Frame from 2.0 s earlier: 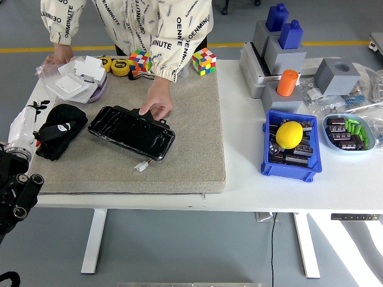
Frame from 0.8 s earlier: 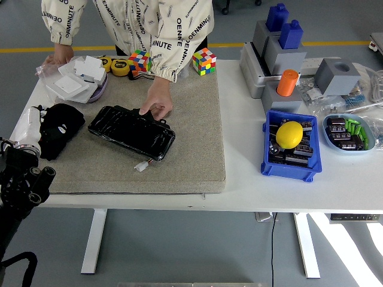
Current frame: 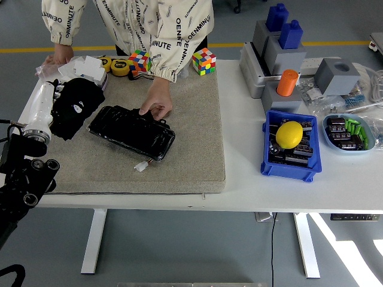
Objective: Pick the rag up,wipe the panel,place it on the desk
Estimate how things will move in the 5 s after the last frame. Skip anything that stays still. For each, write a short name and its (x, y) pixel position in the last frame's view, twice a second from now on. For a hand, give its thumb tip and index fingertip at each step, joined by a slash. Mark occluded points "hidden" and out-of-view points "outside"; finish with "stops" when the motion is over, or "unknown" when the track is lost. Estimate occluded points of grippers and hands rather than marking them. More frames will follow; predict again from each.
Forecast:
black rag: (75, 108) (88, 116) (101, 118) (124, 129) (151, 144) (143, 136) (113, 120) (92, 117) (89, 118) (114, 125) (150, 139)
robot hand: (87, 106)/(71, 88) (101, 115)/(87, 96) (113, 118)/(101, 99) (137, 131)/(127, 108) (165, 148)/(159, 123) (155, 138)/(150, 115) (124, 120)/(113, 99) (103, 116)/(89, 98) (100, 117)/(85, 98) (126, 125)/(115, 104) (162, 141)/(156, 118)

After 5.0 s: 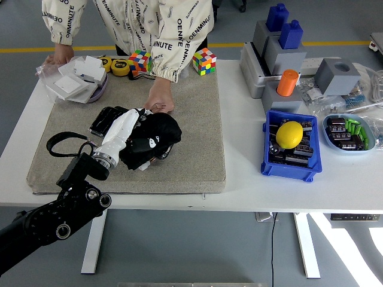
black rag: (150, 139) (147, 137) (117, 124) (92, 119) (89, 119) (114, 125) (146, 138) (162, 145) (141, 133) (108, 121) (80, 120)
robot hand: (162, 141)/(156, 118) (160, 138)/(153, 115) (128, 124)/(117, 103) (103, 118)/(89, 99) (101, 118)/(86, 99) (126, 125)/(114, 103) (158, 139)/(151, 115) (175, 149)/(169, 124) (153, 135)/(145, 111) (119, 121)/(106, 101) (90, 118)/(75, 101)

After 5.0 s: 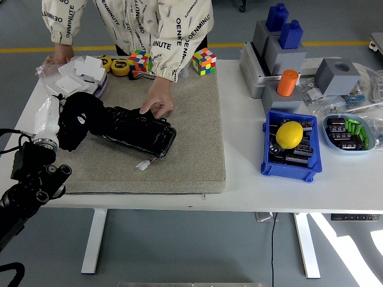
black rag: (80, 120) (59, 129) (59, 132) stops
robot hand: (90, 118)/(75, 101) (70, 127)/(53, 111) (73, 128)/(52, 107) (68, 116)/(42, 93) (52, 95)/(24, 81) (40, 89)/(13, 78) (39, 85)/(14, 75) (35, 79)/(14, 70) (32, 76)/(13, 69) (35, 77)/(16, 70) (36, 75)/(17, 68)
human hand on the left: (70, 62)/(48, 65) (70, 62)/(48, 65) (70, 62)/(48, 65) (72, 59)/(51, 63) (80, 49)/(65, 58) (83, 49)/(66, 58) (77, 54)/(56, 62) (75, 54)/(56, 62) (72, 57)/(46, 65) (71, 60)/(46, 66) (71, 61)/(46, 66)

